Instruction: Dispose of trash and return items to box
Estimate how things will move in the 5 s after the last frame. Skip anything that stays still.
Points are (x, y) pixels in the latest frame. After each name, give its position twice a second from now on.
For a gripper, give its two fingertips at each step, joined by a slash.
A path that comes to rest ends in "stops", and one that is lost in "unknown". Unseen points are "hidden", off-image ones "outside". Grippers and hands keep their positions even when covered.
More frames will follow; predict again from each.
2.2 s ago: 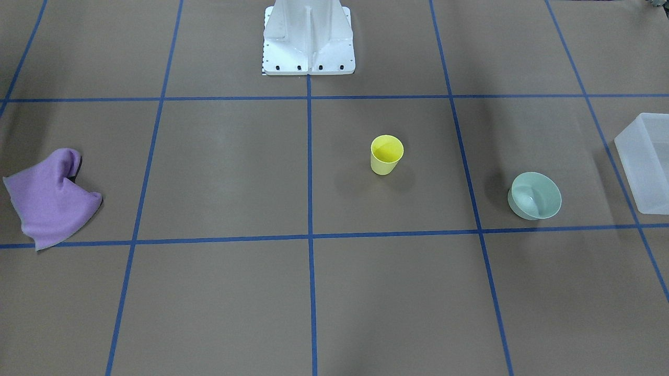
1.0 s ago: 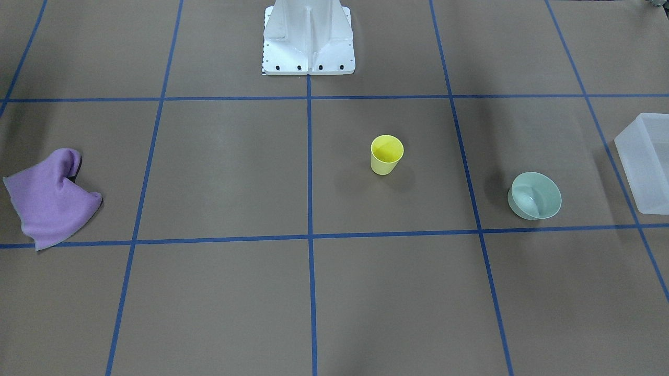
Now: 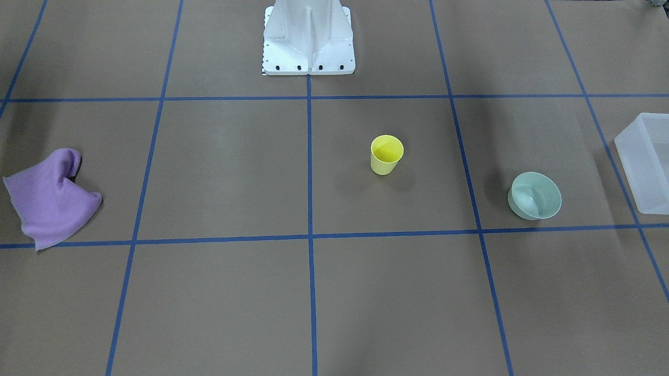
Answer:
yellow cup: (387, 155) (387, 155) (387, 155) (387, 155) (387, 155) (387, 155) (387, 155) (387, 155) (387, 150) (388, 144) (389, 137)
robot's left gripper: outside outside (654, 161)/(621, 167) (570, 171)/(541, 177) (513, 160)/(483, 164) (440, 140)/(410, 142) (410, 134)/(379, 137) (411, 136)/(380, 140) (409, 145)/(384, 149) (404, 153)/(390, 156) (399, 136)/(398, 136)

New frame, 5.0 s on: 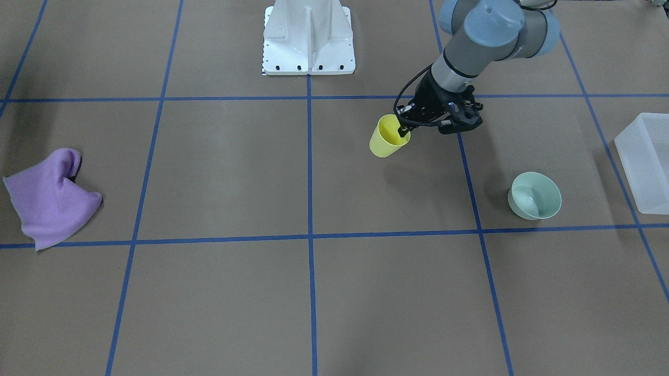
yellow cup: (389, 137) (474, 153) hidden hidden hidden hidden hidden hidden (667, 156) stops
robot's left gripper: (402, 135)/(401, 135) (482, 151)/(481, 151) (651, 159)/(650, 159) outside outside outside outside outside outside outside outside
robot's right gripper: outside outside outside outside outside (17, 139)/outside (25, 150)/outside (24, 158)/outside (24, 162)/outside stops

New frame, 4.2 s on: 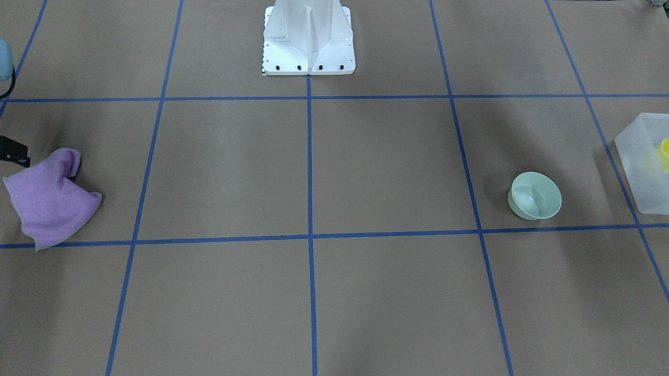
robot's left gripper: outside outside outside outside outside outside outside (649, 170)/(616, 175) (618, 192)/(586, 197) (603, 202)/(573, 207) (569, 198)/(540, 203)
robot's right gripper: (24, 162)/outside (23, 163)/outside (33, 166)/outside (71, 175)/(29, 183) (74, 184)/(44, 191) (52, 186)/(51, 186) (3, 170)/(2, 170) outside outside outside outside

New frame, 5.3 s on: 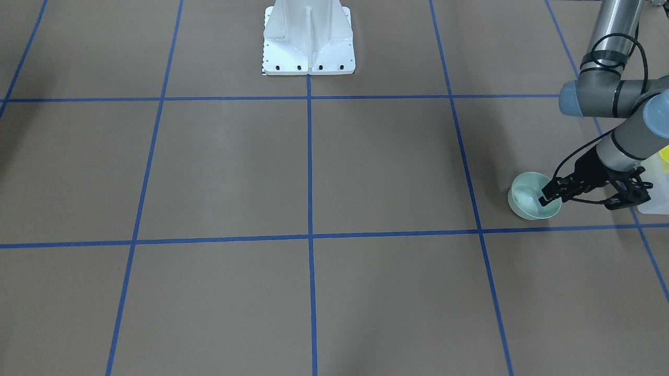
pale green bowl: (534, 196) (526, 202) (555, 191) (589, 179) (617, 169) hidden hidden hidden hidden hidden hidden
robot's left gripper: (559, 200)/(539, 203) (544, 201)/(541, 201) (539, 188)/(539, 188) (568, 181)/(567, 181) (655, 163)/(655, 163) outside outside outside outside outside outside

